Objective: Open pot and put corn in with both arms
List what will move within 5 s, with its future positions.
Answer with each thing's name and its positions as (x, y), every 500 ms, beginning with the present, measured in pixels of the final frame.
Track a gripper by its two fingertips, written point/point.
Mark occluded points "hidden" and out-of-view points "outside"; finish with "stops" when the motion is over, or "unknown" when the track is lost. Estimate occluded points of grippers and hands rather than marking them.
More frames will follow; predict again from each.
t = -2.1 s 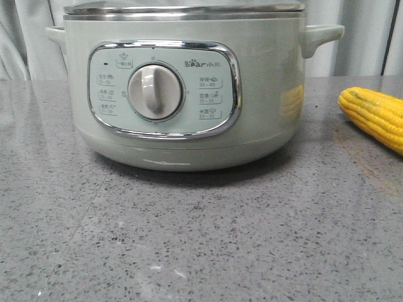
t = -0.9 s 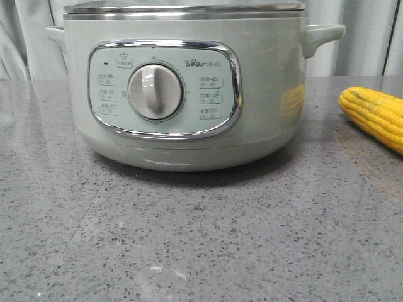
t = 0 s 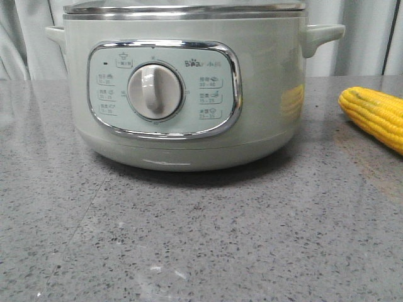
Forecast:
yellow corn cob: (379, 117) (379, 117) (379, 117) (379, 117) (379, 117) (379, 117) (379, 117) (379, 117) (379, 117) (377, 117) (378, 90)

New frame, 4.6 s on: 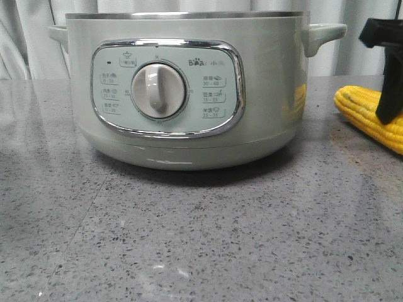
glass pot lid: hidden hidden hidden (15, 106) (19, 128) (21, 137) (23, 145) stops
yellow corn cob: (376, 116) (379, 84) (319, 44) (244, 3) (198, 11) hidden hidden hidden hidden hidden hidden
right gripper: (383, 122)/(401, 111) outside outside outside (209, 24)/(234, 20) outside outside outside outside outside outside

